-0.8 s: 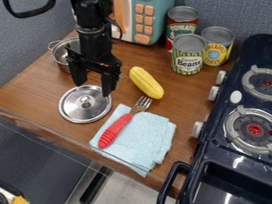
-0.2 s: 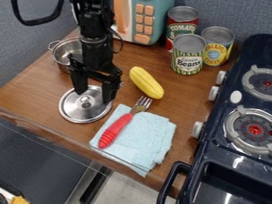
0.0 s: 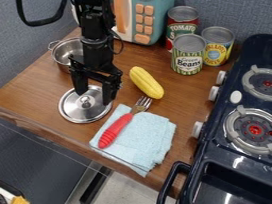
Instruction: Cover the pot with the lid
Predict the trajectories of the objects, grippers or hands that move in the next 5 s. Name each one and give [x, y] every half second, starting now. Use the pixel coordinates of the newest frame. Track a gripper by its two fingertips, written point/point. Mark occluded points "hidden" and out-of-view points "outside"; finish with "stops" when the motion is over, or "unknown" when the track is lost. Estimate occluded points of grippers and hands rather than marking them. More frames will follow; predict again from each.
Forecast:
round steel lid: [85, 104] [85, 104] [85, 104] [85, 104] [86, 105] [88, 89] [91, 74] [94, 62] [93, 53] [84, 50] [80, 49]
black robot gripper: [82, 93]/[107, 104] [77, 97]/[102, 106] [74, 100]/[97, 106] [75, 100]/[93, 105] [81, 101]/[89, 106] [82, 86]/[91, 91] [84, 71]/[94, 76] [87, 59]/[97, 63] [87, 49]/[96, 53] [78, 47]/[88, 50] [74, 46]/[83, 49]

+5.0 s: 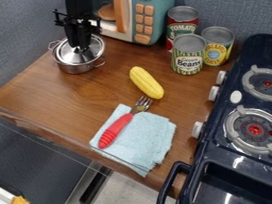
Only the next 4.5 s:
black robot gripper: [74, 46]/[83, 49] [73, 47]/[82, 50] [73, 48]/[82, 51] [72, 48]/[81, 51] [70, 48]/[79, 50] [69, 47]/[78, 50] [67, 47]/[80, 50] [63, 47]/[85, 51] [56, 38]/[80, 42] [51, 29]/[76, 34]

